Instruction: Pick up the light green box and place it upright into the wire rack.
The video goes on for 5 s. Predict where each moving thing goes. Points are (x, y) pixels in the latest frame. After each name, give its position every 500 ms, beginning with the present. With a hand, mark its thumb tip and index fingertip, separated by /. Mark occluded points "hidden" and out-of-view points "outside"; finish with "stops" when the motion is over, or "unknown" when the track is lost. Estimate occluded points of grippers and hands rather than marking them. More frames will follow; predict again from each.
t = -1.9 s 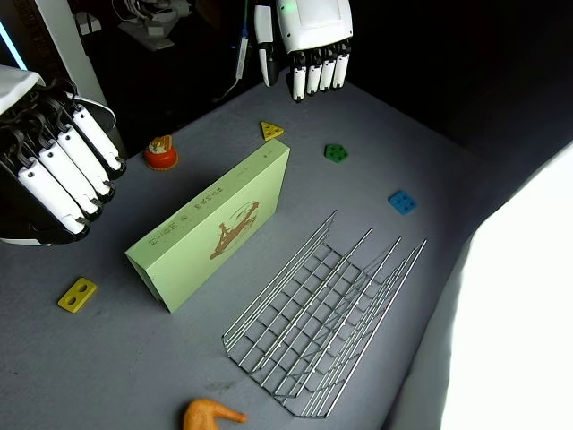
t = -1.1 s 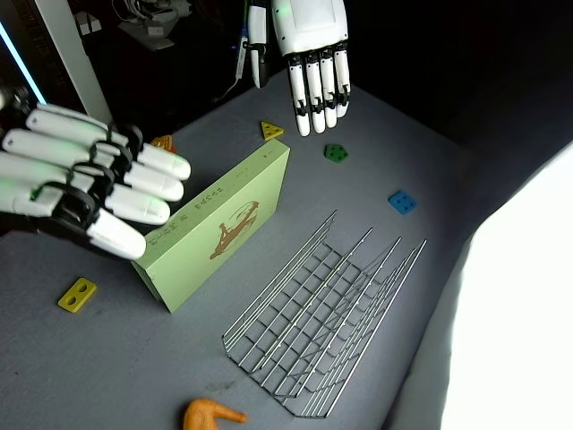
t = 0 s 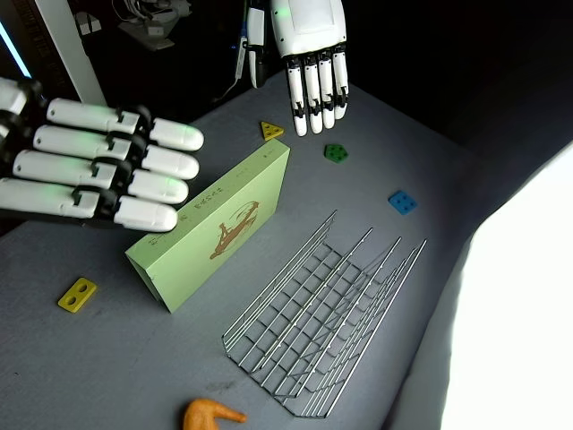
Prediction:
light green box: (212, 223) (212, 223) (212, 223) (212, 223) (212, 223) (205, 221) (202, 220) (209, 205) (224, 206) (241, 211) (265, 212)
left white robot hand: (90, 152)/(201, 140) (161, 166)/(271, 156) (201, 175)/(303, 185) (203, 178)/(299, 191) (204, 182)/(296, 197) (207, 186)/(258, 202) (209, 183)/(247, 200) (217, 163)/(259, 182) (237, 159)/(281, 177) (258, 160)/(303, 178) (286, 160)/(328, 177)

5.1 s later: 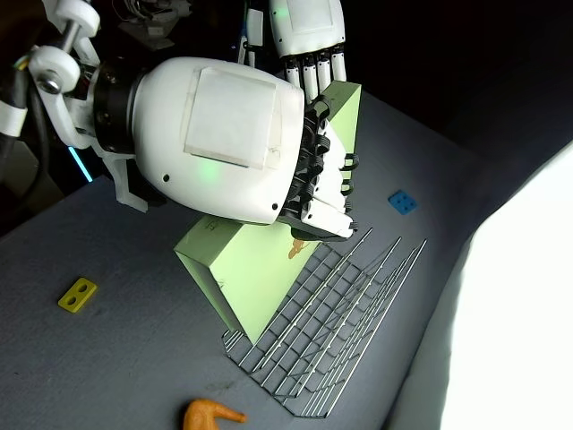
light green box: (270, 211) (285, 216) (287, 229) (290, 236) (294, 247) (293, 261) (294, 268) (297, 271) (300, 274) stops
left white robot hand: (292, 159)/(334, 176) (306, 168)/(347, 186) (308, 188)/(347, 205) (309, 196)/(349, 213) (311, 211)/(348, 228) (309, 229)/(345, 244) (306, 234)/(357, 252) (303, 231)/(379, 255) (300, 229)/(402, 257) (279, 203)/(388, 229) (234, 185)/(314, 231)

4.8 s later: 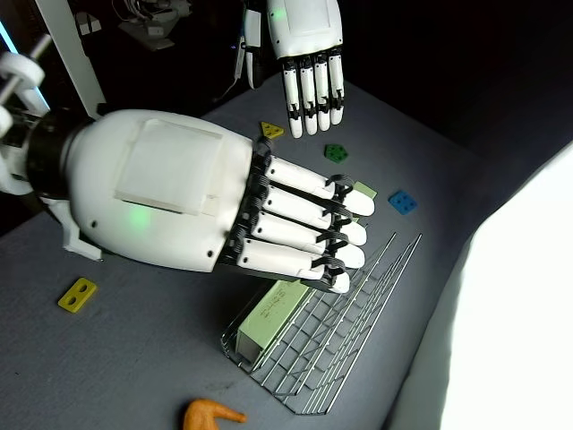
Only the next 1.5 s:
left white robot hand: (264, 184)/(373, 207) (190, 187)/(225, 267) (160, 205)/(148, 280) (159, 199)/(150, 267)
right white robot hand: (254, 89)/(297, 138) (252, 89)/(295, 135) (260, 90)/(291, 107) (265, 91)/(296, 107)

